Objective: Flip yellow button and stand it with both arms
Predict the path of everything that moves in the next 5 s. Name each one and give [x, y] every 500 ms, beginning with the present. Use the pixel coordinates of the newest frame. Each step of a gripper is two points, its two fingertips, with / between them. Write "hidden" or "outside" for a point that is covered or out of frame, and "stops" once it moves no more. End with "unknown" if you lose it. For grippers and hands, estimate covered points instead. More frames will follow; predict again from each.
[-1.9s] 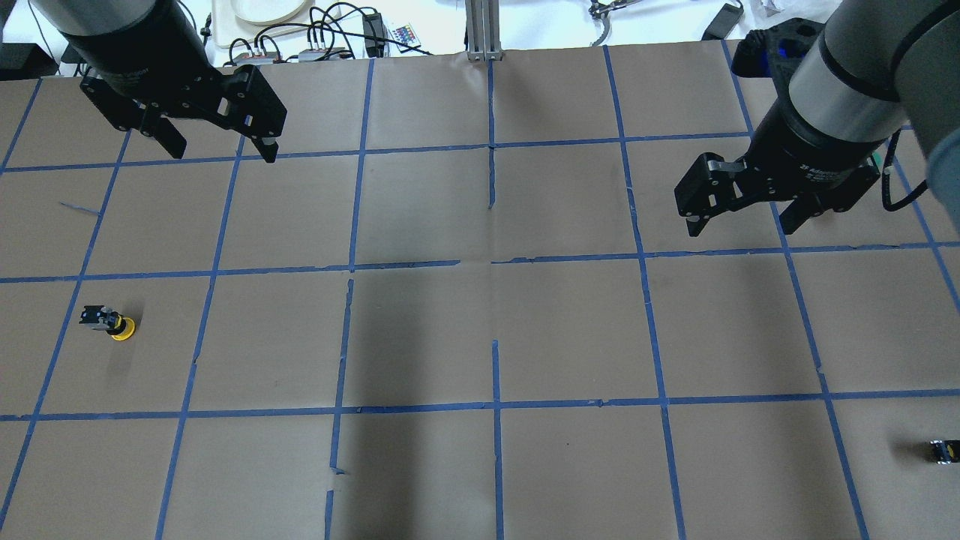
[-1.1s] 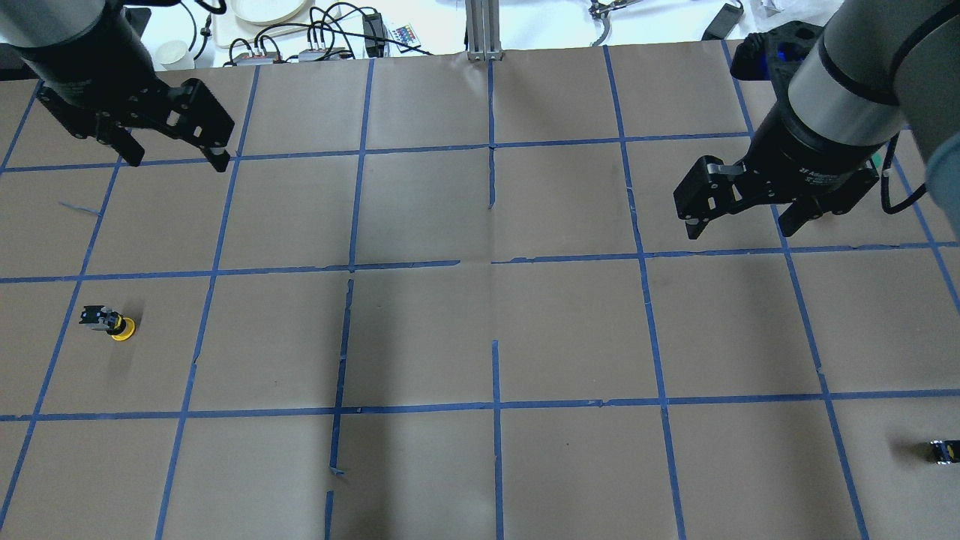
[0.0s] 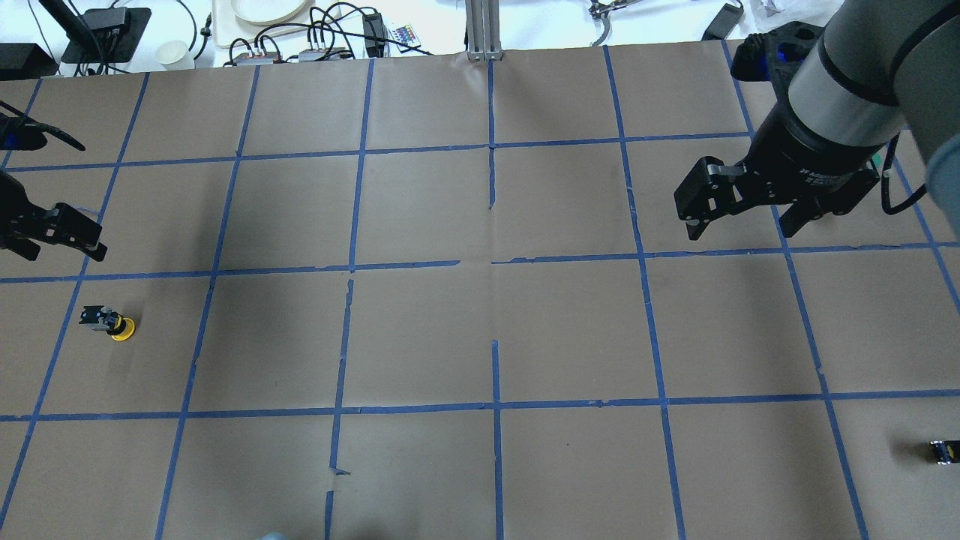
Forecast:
yellow push button: [108, 322] [108, 322] [108, 322] [108, 322] [108, 322] [110, 310] [162, 274] [266, 222] [369, 170] [445, 113] [483, 57]
robot's left gripper: [34, 251]/[97, 252] [37, 280]/[96, 273] [47, 296]/[102, 290] [62, 316]/[114, 311] [69, 318]/[115, 314] [82, 312]/[105, 310] [111, 274]/[135, 272] [212, 227]/[233, 222] [334, 170]/[354, 156] [429, 124]/[445, 97] [460, 71]/[470, 32]
robot's right gripper: [695, 233]/[782, 229] [696, 235]/[783, 231] [697, 234]/[785, 230] [696, 235]/[784, 231] [699, 236]/[787, 232] [698, 239]/[786, 236] [698, 242]/[785, 237] [688, 239]/[774, 245] [637, 218]/[711, 257] [618, 165]/[669, 238] [607, 124]/[641, 210]

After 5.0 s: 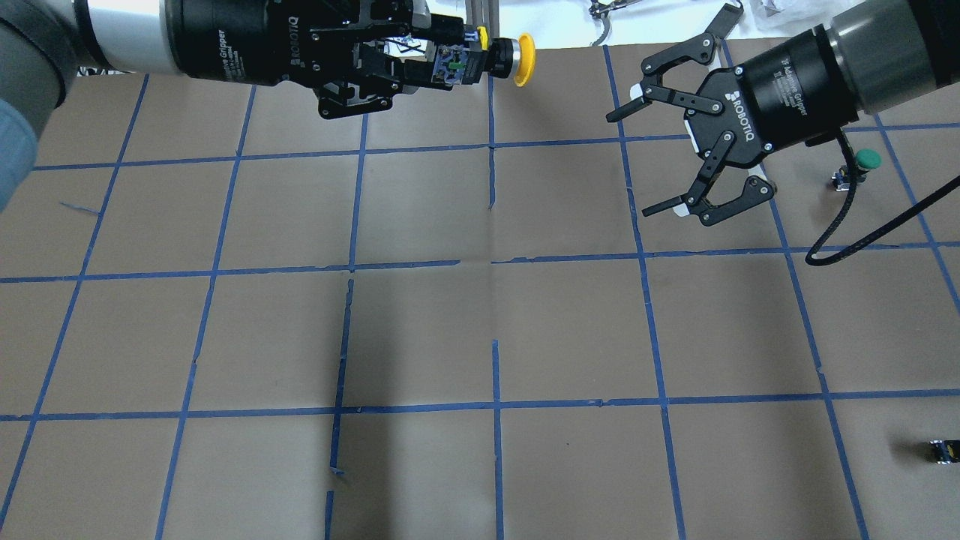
yellow push button: [482, 62] [494, 21] [507, 24] [508, 19] [509, 15] [510, 11] [510, 8] [509, 6] [512, 5] [570, 58] [630, 133]
robot's left gripper: [458, 77]/[469, 38] [473, 36]/outside [488, 45]/[490, 4] [492, 39]/outside [493, 33]/outside [493, 33]/outside [494, 35]/outside [494, 37]/outside [479, 61]/outside [472, 55]/outside [457, 52]/outside
robot's right gripper: [607, 128]/[642, 213] [613, 58]/[629, 152] outside/[607, 80] [556, 12]/[563, 111] outside/[551, 81] outside/[537, 65] outside/[524, 53] outside/[518, 36] outside/[526, 34] [574, 45]/[582, 88] [625, 113]/[646, 151]

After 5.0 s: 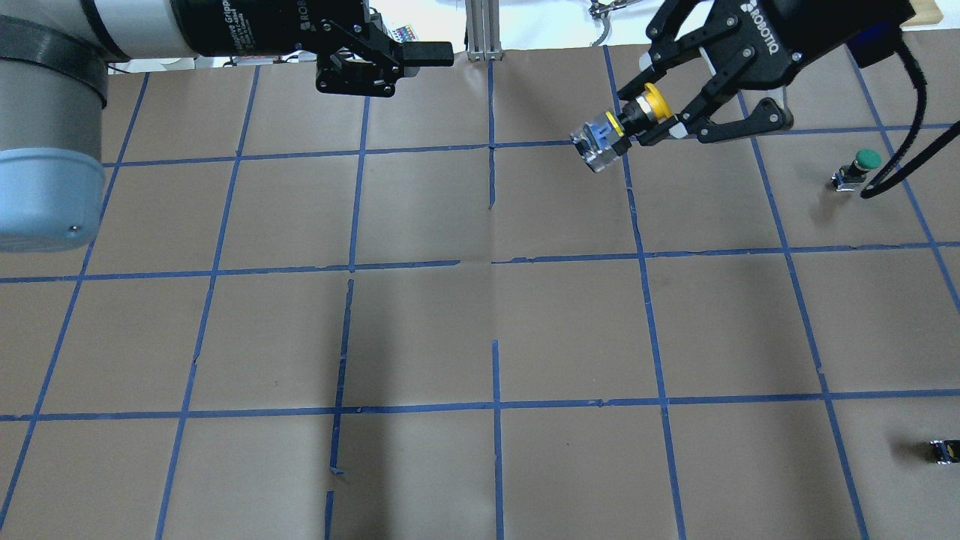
yellow push button: [621, 127] [730, 194] [828, 235] [879, 241] [896, 254] [904, 272] [912, 290] [909, 299] stops
robot's left gripper: [459, 50]/outside [420, 73]/outside [389, 127]/[448, 81] [262, 158]/[342, 149] [156, 180]/[244, 179] [179, 182]/[260, 179] [185, 190]/[265, 188] [186, 191]/[266, 188] [185, 189]/[265, 186] [184, 185]/[264, 180] [183, 182]/[264, 178]
robot's right gripper: [618, 105]/[637, 145] [711, 177]/[747, 198] [815, 217]/[847, 217] [874, 233]/[895, 217] [914, 254]/[923, 230] [923, 281]/[924, 257] [927, 297]/[924, 273] [914, 306]/[908, 282] [916, 306]/[909, 282] [921, 313]/[911, 274] [937, 299]/[939, 257]

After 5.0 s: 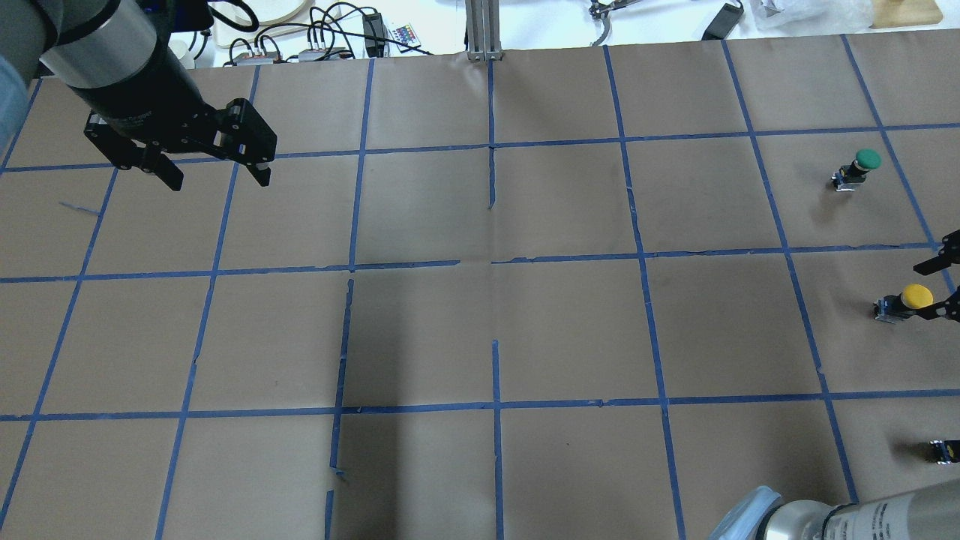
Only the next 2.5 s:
robot's right gripper: [934, 302]/[934, 260] [948, 265]/outside [891, 258]/[949, 231] [806, 266]/[886, 262] [713, 264]/[798, 266] [708, 239]/[795, 239]

